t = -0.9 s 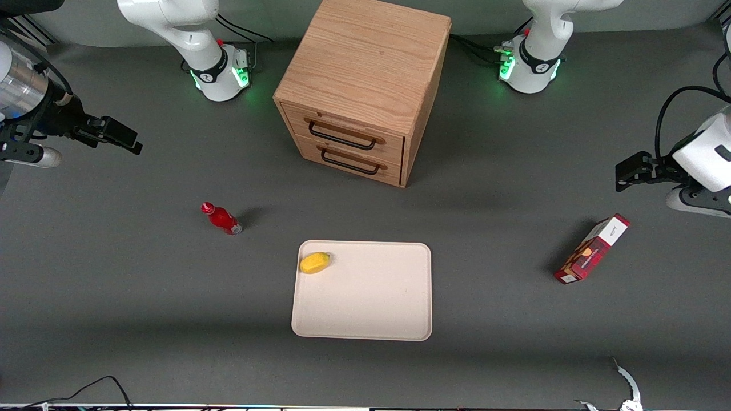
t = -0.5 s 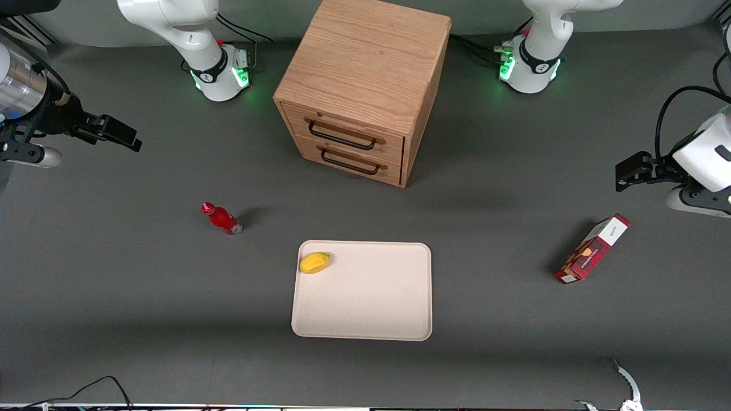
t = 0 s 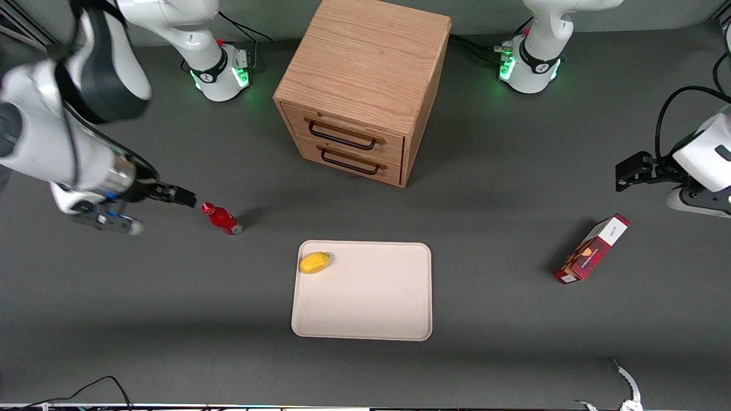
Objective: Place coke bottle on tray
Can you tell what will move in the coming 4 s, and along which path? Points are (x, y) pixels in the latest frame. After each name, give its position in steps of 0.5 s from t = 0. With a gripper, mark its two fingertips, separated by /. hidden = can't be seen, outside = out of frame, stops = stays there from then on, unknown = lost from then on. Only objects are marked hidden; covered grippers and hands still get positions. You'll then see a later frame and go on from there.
red coke bottle: (223, 219) (223, 219) (223, 219) (217, 216) (185, 197) (249, 236) (298, 285) (306, 297) (306, 300)
gripper: (159, 196)/(194, 203) (197, 213)/(227, 220) (206, 211)/(226, 215) (206, 212)/(217, 213) (150, 182)/(164, 183) (226, 225)/(238, 230) (287, 280)/(296, 288) (293, 286)/(304, 297) (196, 218)/(237, 234)

